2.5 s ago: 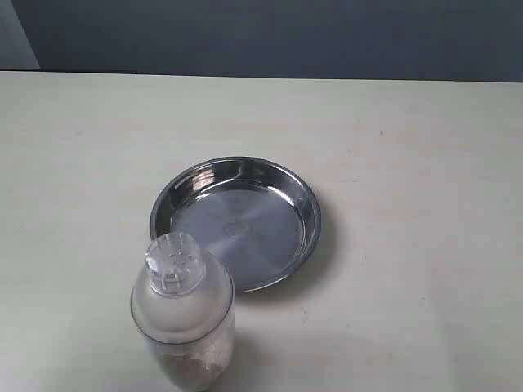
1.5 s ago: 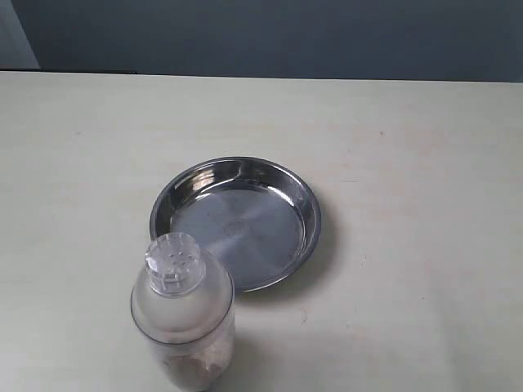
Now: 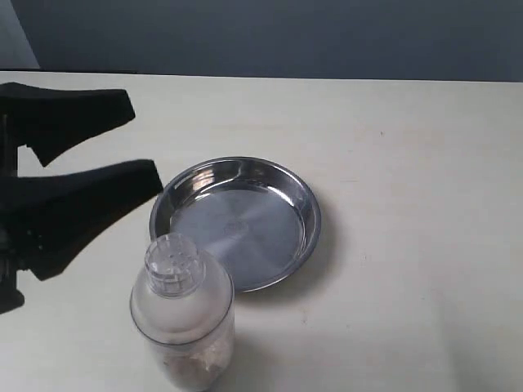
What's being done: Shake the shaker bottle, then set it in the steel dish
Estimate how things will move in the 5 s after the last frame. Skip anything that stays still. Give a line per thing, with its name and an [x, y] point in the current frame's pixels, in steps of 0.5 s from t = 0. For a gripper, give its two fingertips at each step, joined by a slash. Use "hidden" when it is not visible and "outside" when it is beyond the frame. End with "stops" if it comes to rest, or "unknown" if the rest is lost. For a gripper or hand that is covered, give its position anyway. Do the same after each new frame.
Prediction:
clear plastic shaker bottle: [184, 314] [184, 314] [184, 313] [183, 311] [182, 309] [184, 303] [202, 294] [202, 287] [201, 277] [182, 144] [187, 102]
robot's left gripper: [126, 93]/[139, 170] [165, 141]/[179, 257] [173, 194]/[191, 303] [186, 230]/[205, 332] [190, 246]/[210, 340] [200, 253]/[220, 340] [225, 262]/[247, 345] [224, 259]/[246, 324] [232, 287]/[246, 362] [77, 43]/[146, 53] [176, 120]/[236, 138]

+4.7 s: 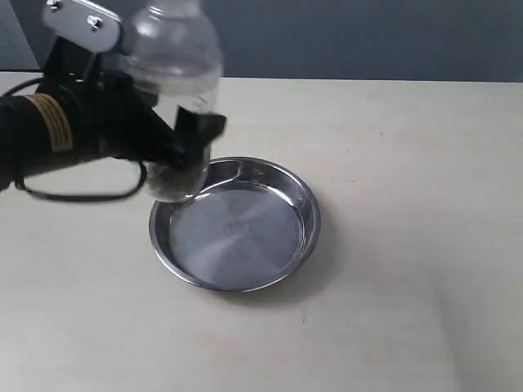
clear plastic shaker bottle: [175, 91] [193, 104] [198, 96] [200, 88] [180, 8] [209, 44] [218, 70] [214, 82] [218, 109] [210, 99] [218, 105]
robot's left gripper: [162, 87]/[224, 107] [163, 95]/[225, 99] [159, 86]/[224, 87] [187, 119]/[250, 132] outside [211, 84]/[274, 104] [229, 45]/[298, 64] [205, 117]/[267, 142] [234, 52]/[302, 76] [212, 55]/[282, 78] [234, 123]/[297, 154]

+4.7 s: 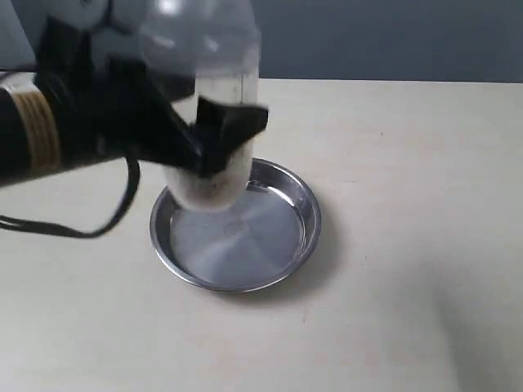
clear plastic shaker bottle: [204, 76] [227, 124] [209, 129] [211, 79] [203, 148] [198, 129] [212, 108] [230, 112] [241, 114] [228, 80] [182, 88]
robot's left gripper: [213, 86]/[280, 114] [236, 118]/[299, 146] [213, 98]/[279, 130] [218, 141]/[278, 173] [202, 82]/[269, 111] [199, 118]/[262, 146] [216, 113]/[279, 143] [238, 119]/[298, 148] [242, 103]/[303, 133] [229, 106]/[290, 137] [230, 50]/[298, 81]

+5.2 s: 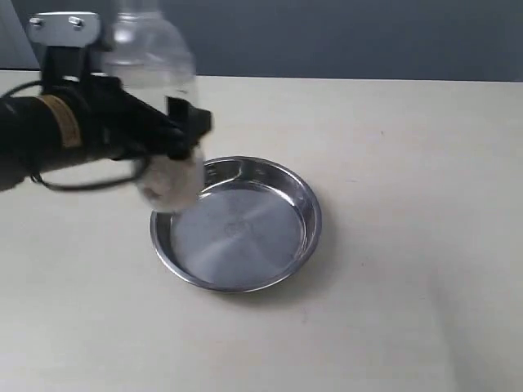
clear plastic shaker bottle: [156, 99] [229, 127] [215, 94] [201, 80] [219, 84] [230, 42] [229, 11] [223, 40] [225, 120] [239, 153] [241, 163]
robot's left gripper: [157, 104]/[218, 107] [198, 123]/[258, 133] outside outside [249, 30]/[314, 54] [234, 104]/[292, 129] [225, 125]/[281, 150] [212, 149]/[266, 176] [228, 157]/[277, 193] [231, 139]/[280, 167] [231, 147]/[279, 169]

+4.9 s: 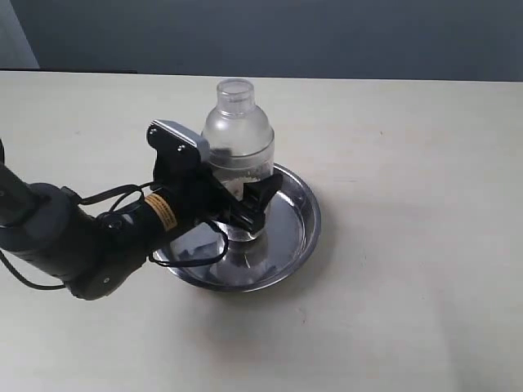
clear plastic shaker bottle: [239, 161] [249, 169] stops
robot's left gripper: [231, 147]/[279, 170] [243, 153]/[290, 179] [243, 154]/[298, 188] [241, 130]/[299, 162] [225, 72]/[293, 106] outside outside outside outside outside outside

